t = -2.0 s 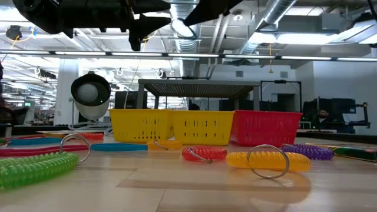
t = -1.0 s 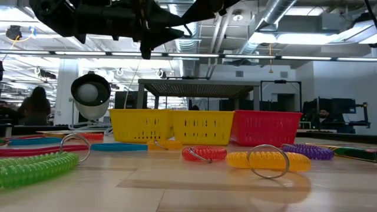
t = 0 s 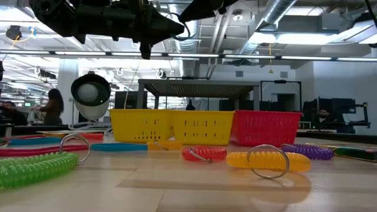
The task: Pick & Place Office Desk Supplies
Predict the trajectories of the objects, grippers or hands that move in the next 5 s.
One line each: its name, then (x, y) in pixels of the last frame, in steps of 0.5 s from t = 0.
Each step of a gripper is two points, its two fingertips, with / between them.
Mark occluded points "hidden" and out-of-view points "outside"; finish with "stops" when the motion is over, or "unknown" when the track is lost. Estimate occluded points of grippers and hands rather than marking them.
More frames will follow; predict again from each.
dark teal rubber band: (177, 26) (173, 43) (145, 58) (145, 82) (155, 100) (158, 108) hidden hidden hidden hidden hidden
robot's left gripper: (184, 28)/(184, 28) (180, 33)/(180, 33) (150, 50)/(150, 50) (155, 81)/(155, 81) (158, 106)/(158, 106) (160, 119)/(160, 119) (157, 121)/(157, 121) (163, 99)/(162, 96) (144, 73)/(143, 68) (114, 83)/(111, 79) (95, 104)/(89, 102)
robot's right gripper: (179, 19)/(181, 20) (188, 3)/(194, 5) outside/(231, 5) (257, 2)/(256, 14) outside/(262, 13) outside/(262, 15) (261, 8)/(258, 22) stops

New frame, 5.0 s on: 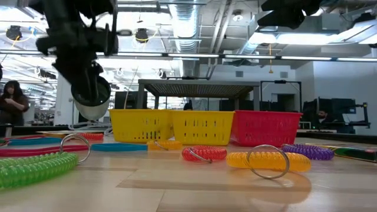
red coil keychain: (87, 136) (87, 136) (86, 136) (84, 136) (82, 137) (82, 129) (95, 86) (125, 22) (144, 30) (152, 25) (156, 19)
robot's left gripper: (95, 104)/(89, 102) (96, 128)/(90, 131) (93, 130)/(86, 132) (83, 139)/(76, 141) (81, 139)/(79, 140) (77, 134)/(76, 134) (89, 81)/(89, 80) (122, 20)/(121, 20) (141, 27)/(140, 26) (148, 21)/(147, 20) (151, 16)/(151, 15)
robot's right gripper: (262, 8)/(258, 22) (263, 13)/(260, 26) (264, 15)/(261, 28) (264, 14)/(261, 28) (264, 14)/(261, 28) (264, 14)/(261, 28) (264, 14)/(260, 27) (234, 25)/(229, 33) (200, 27)/(196, 35) (188, 11)/(183, 20) (178, 8)/(173, 18)

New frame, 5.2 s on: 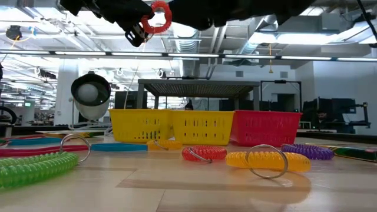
red coil keychain: (157, 18) (157, 18) (157, 18) (158, 18) (159, 19) (165, 15) (186, 15) (214, 39) (242, 68) (252, 94) (257, 116)
robot's left gripper: (152, 15)/(151, 14) (151, 16)/(151, 15) (151, 16)/(151, 15) (152, 16)/(151, 15) (158, 13)/(155, 8) (161, 15)/outside outside (121, 8)/outside (122, 19)/(113, 7) (127, 31)/(119, 19) (130, 34)/(123, 22)
robot's right gripper: (168, 6)/(165, 16) (165, 9)/(163, 18) (164, 11)/(163, 16) (164, 14)/(164, 15) (165, 18)/(165, 19) (170, 17)/(170, 17) (194, 12)/(193, 13) (217, 31)/(216, 31) (245, 65)/(245, 65) (255, 90)/(255, 90) (258, 114)/(258, 114)

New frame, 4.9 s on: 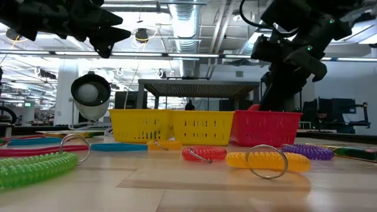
robot's left gripper: (130, 34)/(123, 23) (130, 34)/(123, 22) (130, 34)/(123, 22) (130, 34)/(123, 22) (130, 34)/(123, 22) (130, 34)/(123, 22) (130, 34)/(123, 22) (132, 46)/(125, 36) (132, 49)/(124, 38) (129, 46)/(120, 34) (128, 43)/(118, 31)
robot's right gripper: (258, 113)/(258, 113) (262, 122)/(261, 122) (260, 121)/(259, 121) (260, 121)/(257, 120) (254, 78)/(250, 81) (308, 68)/(302, 74) outside outside outside outside outside

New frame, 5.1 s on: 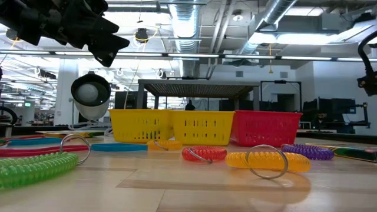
large yellow rubber band: hidden hidden hidden hidden hidden hidden hidden (296, 92) (236, 68) (209, 47) (208, 44)
robot's left gripper: (128, 43)/(118, 31) (128, 43)/(118, 31) (128, 43)/(118, 31) (128, 43)/(118, 31) (128, 43)/(118, 31) (128, 43)/(118, 31) (128, 43)/(118, 31) (128, 43)/(118, 31) (133, 32)/(124, 19) (157, 37)/(150, 25) (190, 25)/(186, 13)
robot's right gripper: outside outside outside outside outside outside (342, 79)/(342, 79) (282, 44)/(282, 44) (225, 16)/(225, 16) (203, 2)/(203, 2) outside

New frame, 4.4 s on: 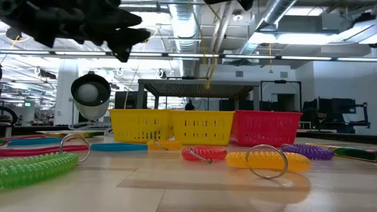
large yellow rubber band: (209, 47) (208, 44) (207, 41) (205, 39) (201, 38) (196, 38) (187, 39) (163, 47) (143, 68) (144, 80) (146, 93)
robot's left gripper: (150, 35)/(142, 22) (186, 29)/(181, 17) (201, 19)/(197, 7) (205, 15)/(202, 2) (205, 12)/(204, 10) (204, 12)/(204, 12) (204, 13)/(204, 13) (169, 4)/(169, 4) (149, 41)/(149, 41) (150, 54)/(149, 54) (157, 74)/(157, 74)
robot's right gripper: (205, 3)/(205, 3) outside outside outside outside outside outside outside outside outside (294, 14)/(300, 21)

